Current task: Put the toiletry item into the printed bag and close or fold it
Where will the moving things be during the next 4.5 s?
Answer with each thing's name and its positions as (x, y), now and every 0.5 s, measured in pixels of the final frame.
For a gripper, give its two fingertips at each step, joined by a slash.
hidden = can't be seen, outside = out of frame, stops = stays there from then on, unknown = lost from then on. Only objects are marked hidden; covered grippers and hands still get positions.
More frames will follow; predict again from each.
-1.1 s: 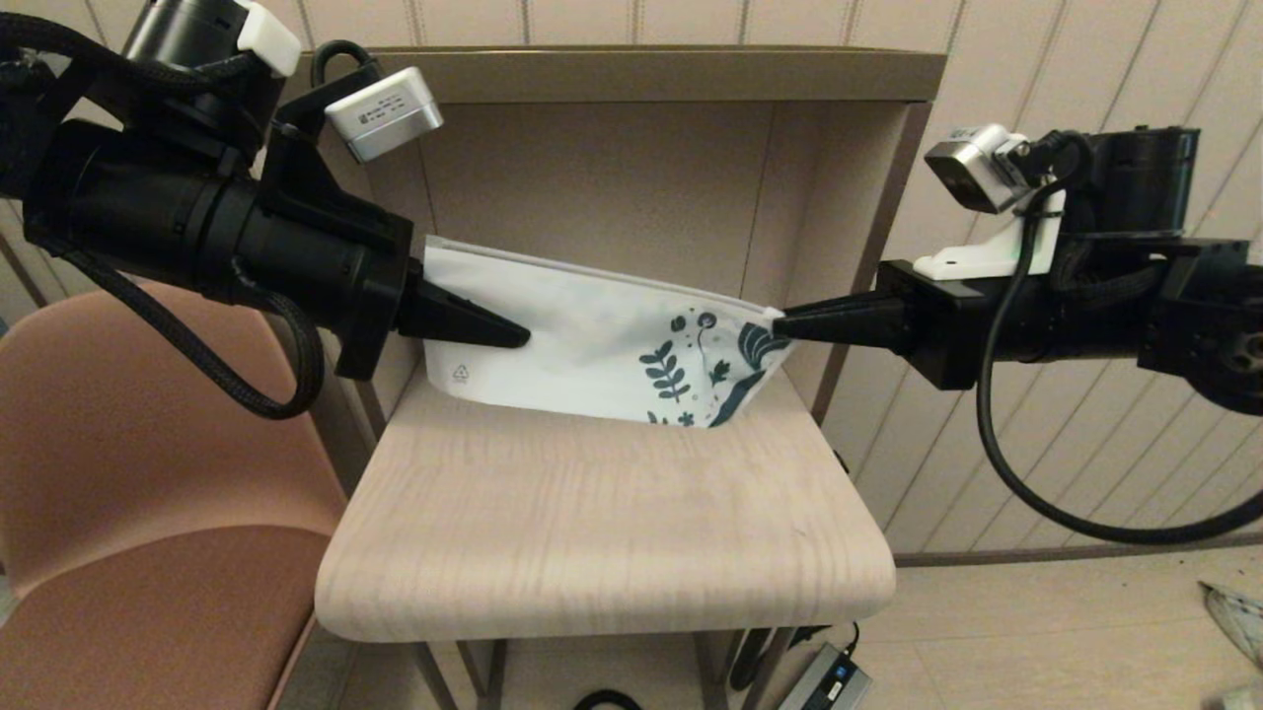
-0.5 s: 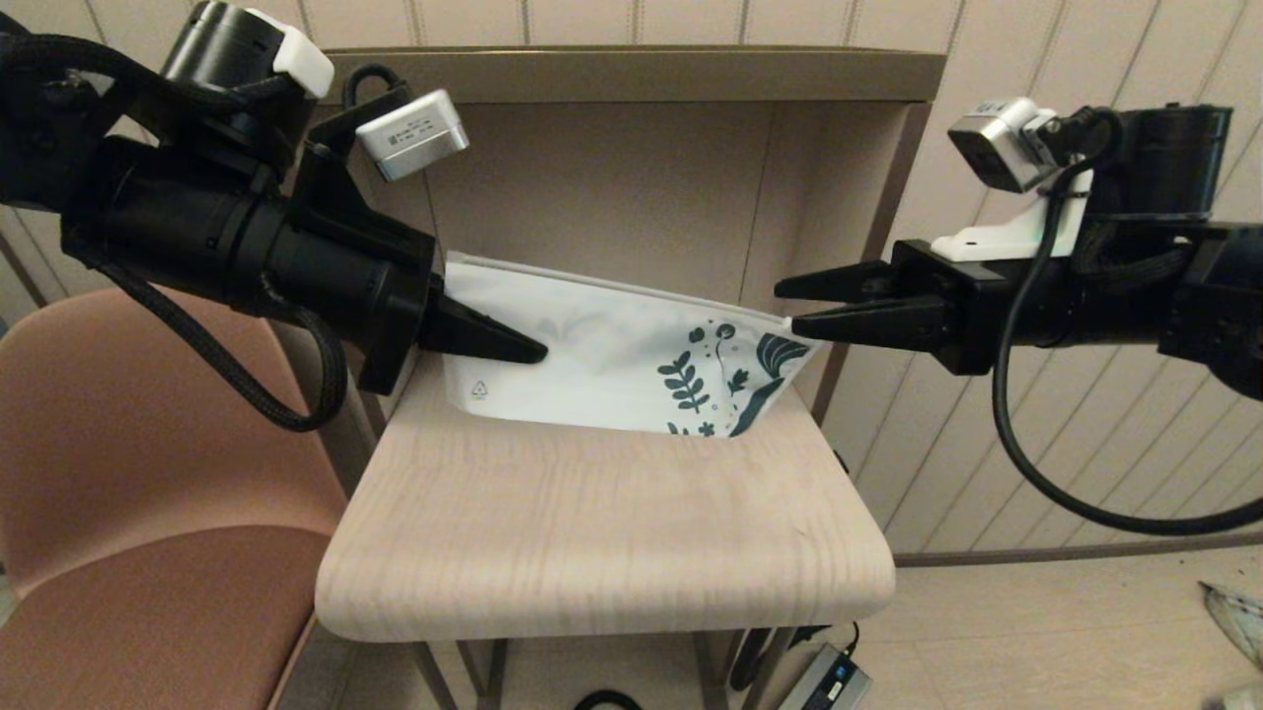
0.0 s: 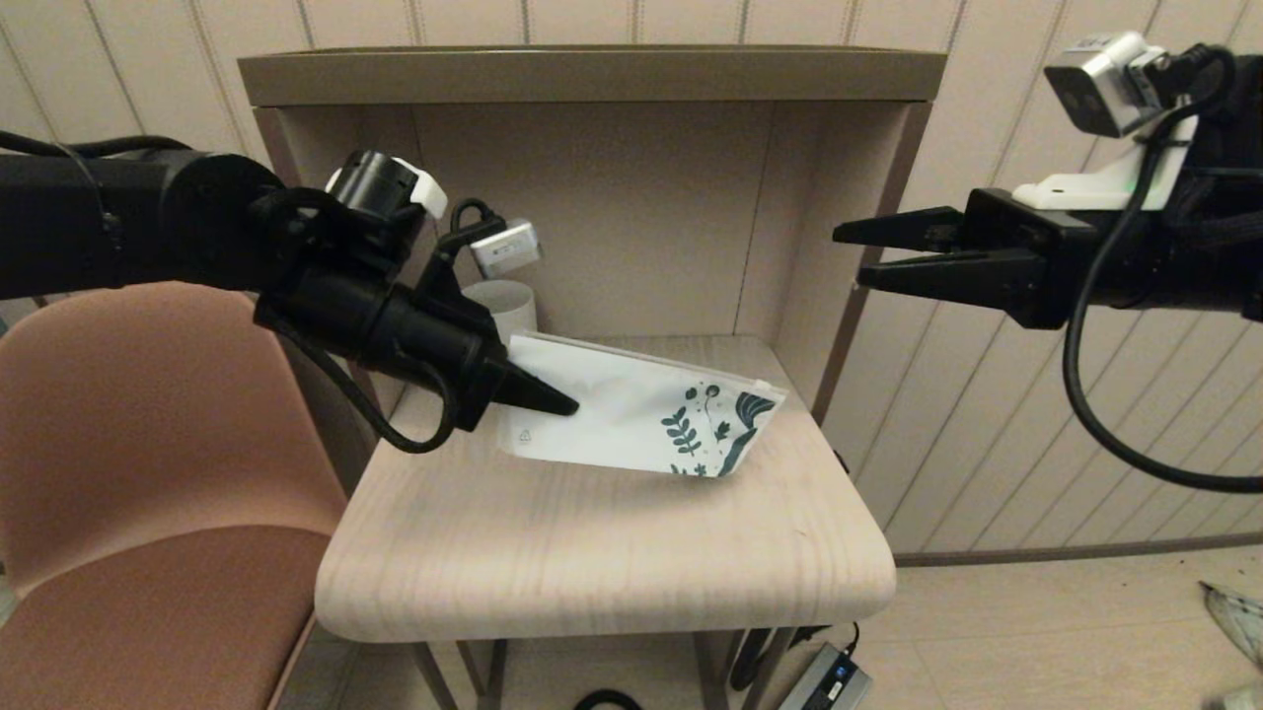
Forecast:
white printed zip bag: (634, 408) (632, 415) (621, 421) (615, 427) (614, 435) stops
robot's left gripper: (575, 400)/(576, 402) (590, 387)/(595, 393) (581, 378)/(607, 409) (536, 308)/(571, 346) (483, 335)/(492, 345) (226, 334)/(227, 335) outside outside outside outside
robot's right gripper: (862, 275)/(837, 236) (862, 279)/(836, 236) (861, 284)/(834, 239) (860, 285)/(833, 240) (864, 271)/(855, 255) (1084, 263)/(1084, 261) outside outside outside outside

